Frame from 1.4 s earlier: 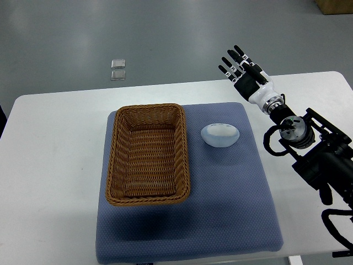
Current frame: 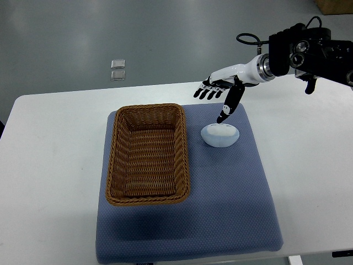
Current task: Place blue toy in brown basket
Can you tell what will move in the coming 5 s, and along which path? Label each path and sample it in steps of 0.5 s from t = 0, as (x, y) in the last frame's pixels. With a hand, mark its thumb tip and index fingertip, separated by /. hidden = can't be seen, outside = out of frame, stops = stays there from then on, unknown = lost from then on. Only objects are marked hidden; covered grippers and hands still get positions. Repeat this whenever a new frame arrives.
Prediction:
pale blue oval toy: (220, 135) (220, 135) (220, 135) (220, 132) (213, 117) (176, 107) (152, 135) (145, 149) (147, 155) stops
black and white robot hand: (219, 121)/(195, 96) (221, 136)/(200, 111) (224, 144)/(205, 119) (225, 143)/(212, 120) (217, 125)/(210, 103) (181, 115)/(173, 90) (158, 142)/(147, 120) (151, 158)/(137, 136) (155, 165)/(138, 142) (151, 158)/(132, 138) (186, 121)/(172, 100)

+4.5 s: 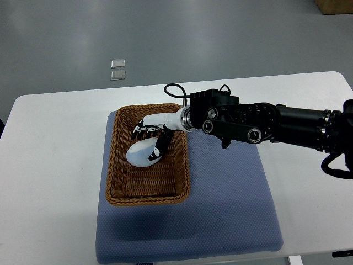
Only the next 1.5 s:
black and white robot hand: (151, 158)/(132, 138) (186, 121)/(172, 100) (222, 83)/(212, 62) (250, 53)/(244, 31)

